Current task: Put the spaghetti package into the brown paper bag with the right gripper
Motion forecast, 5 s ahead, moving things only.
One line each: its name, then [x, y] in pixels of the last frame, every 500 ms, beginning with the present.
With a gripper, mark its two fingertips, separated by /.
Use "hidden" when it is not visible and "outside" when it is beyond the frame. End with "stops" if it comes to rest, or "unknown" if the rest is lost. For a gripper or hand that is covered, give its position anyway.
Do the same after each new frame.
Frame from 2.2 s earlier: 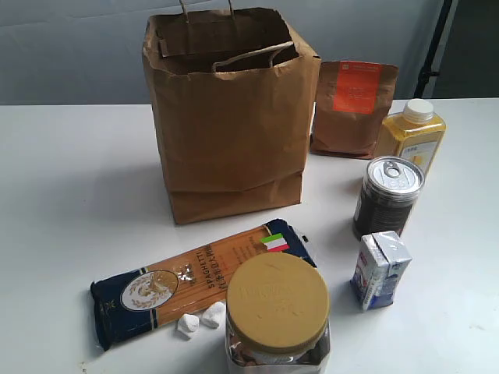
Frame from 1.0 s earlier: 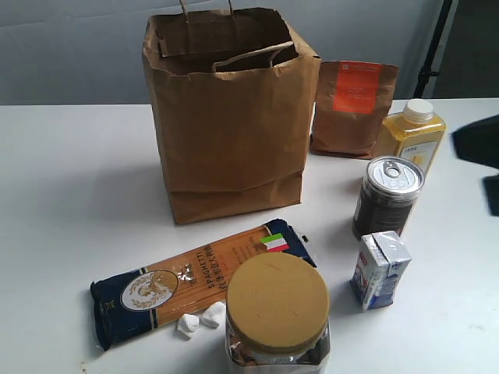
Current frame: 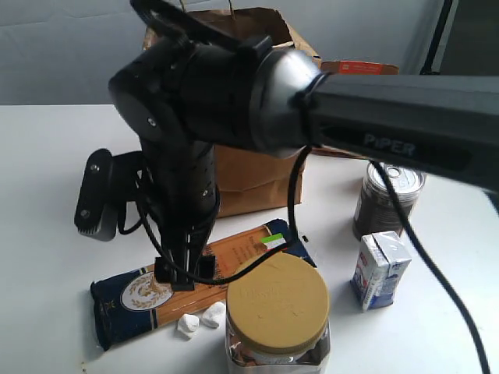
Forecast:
blue and orange spaghetti package: [202, 282] [202, 282] [202, 282] [202, 282] [161, 241] [83, 175] [74, 78] [133, 5] [201, 22] [222, 59] [229, 64]
small white lump: [188, 325] [188, 325] [188, 325] [189, 336] stops
robot's right gripper: [188, 279]/[192, 205] [182, 307]/[179, 235] [192, 314]/[188, 246] [194, 318]/[194, 267] [167, 250]/[171, 222] [21, 190]/[41, 153] outside outside outside [190, 19]/[215, 8] outside

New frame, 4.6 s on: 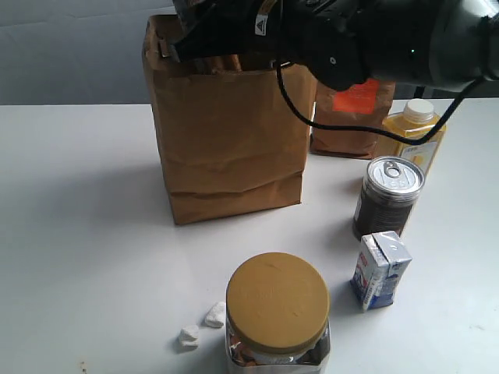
blue and orange spaghetti package: [223, 64] [231, 64] [231, 76] hidden hidden hidden hidden hidden hidden hidden hidden
brown paper bag with handles: [231, 115] [231, 115] [230, 118] [235, 114] [244, 104] [254, 95] [259, 97] stops
robot's right gripper: [189, 12]/outside [199, 9]/outside [206, 48]/[228, 38] [194, 30]/[238, 12] [196, 1]/outside outside outside outside outside stops

